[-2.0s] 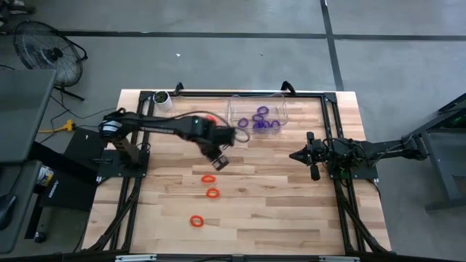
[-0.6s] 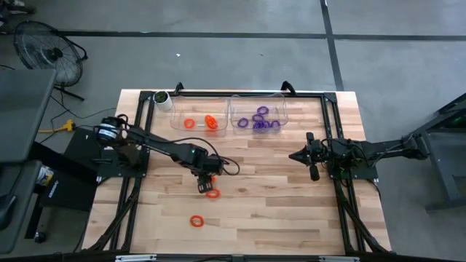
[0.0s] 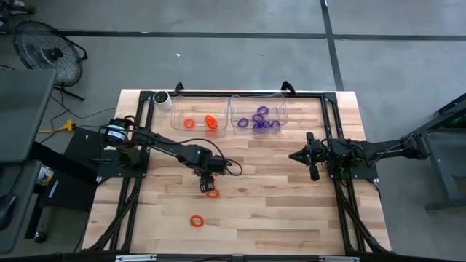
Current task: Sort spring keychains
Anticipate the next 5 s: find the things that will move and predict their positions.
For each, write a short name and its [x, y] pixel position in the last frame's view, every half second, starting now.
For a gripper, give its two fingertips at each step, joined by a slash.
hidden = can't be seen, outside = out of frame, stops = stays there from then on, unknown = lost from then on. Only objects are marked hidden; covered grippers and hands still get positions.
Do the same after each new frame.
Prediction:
orange spring keychain: [208, 178] [209, 177] [210, 178] [207, 165] [204, 140] [202, 122] [201, 120] [202, 123] [205, 128] hidden [205, 129]
robot's left gripper: [208, 171]/[209, 180] [208, 174]/[208, 177] [207, 177]/[207, 177] [206, 167]/[206, 167] [203, 134]/[203, 134] [201, 116]/[201, 116] [202, 114]/[202, 115] [197, 113]/[202, 117] [199, 119]/[202, 123] [203, 146]/[204, 146] [207, 175]/[207, 175]

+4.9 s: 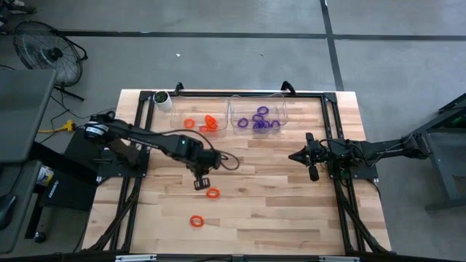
orange spring keychain: [213, 193] [213, 193] [213, 193] [213, 193] [212, 192] [212, 190] [211, 171] [206, 142] [199, 120] stops
robot's left gripper: [207, 171]/[207, 171] [210, 183]/[210, 185] [211, 183]/[213, 190] [211, 184]/[212, 191] [211, 183]/[212, 188] [210, 185]/[210, 185] [210, 169]/[210, 169] [205, 129]/[205, 129] [198, 112]/[198, 112] [195, 111]/[198, 114] [192, 110]/[198, 115]

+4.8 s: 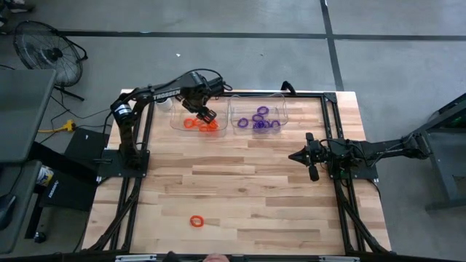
robot's left gripper: [193, 110]/[199, 115] [194, 114]/[196, 116] [197, 131]/[197, 131] [188, 164]/[188, 164] [192, 191]/[192, 191] [194, 203]/[194, 203] [196, 217]/[196, 217] [202, 214]/[198, 223] [205, 212]/[201, 221] [206, 216]/[206, 216] [210, 209]/[210, 209]

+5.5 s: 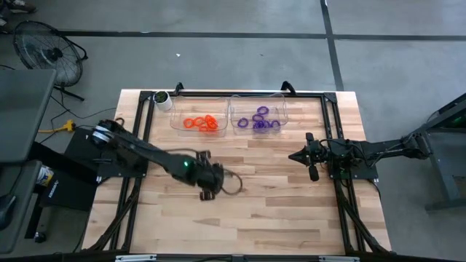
robot's left gripper: [215, 176]/[215, 176] [206, 136]/[206, 136] [196, 109]/[196, 109] [195, 108]/[195, 108] [197, 113]/[199, 114] [197, 114]/[204, 118] [218, 121]/[221, 123] [231, 140]/[231, 140] [220, 168]/[220, 168] [207, 168]/[207, 168] [194, 166]/[194, 166]

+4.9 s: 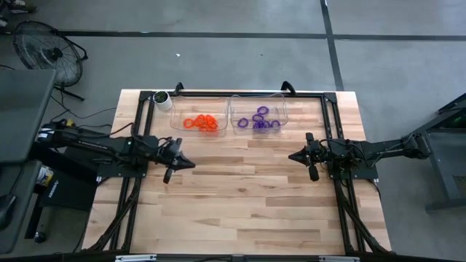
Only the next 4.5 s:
robot's left gripper: [196, 166]/[196, 166] [190, 167]/[190, 167] [188, 168]/[188, 168] [188, 165]/[188, 165] [186, 161]/[186, 161] stops

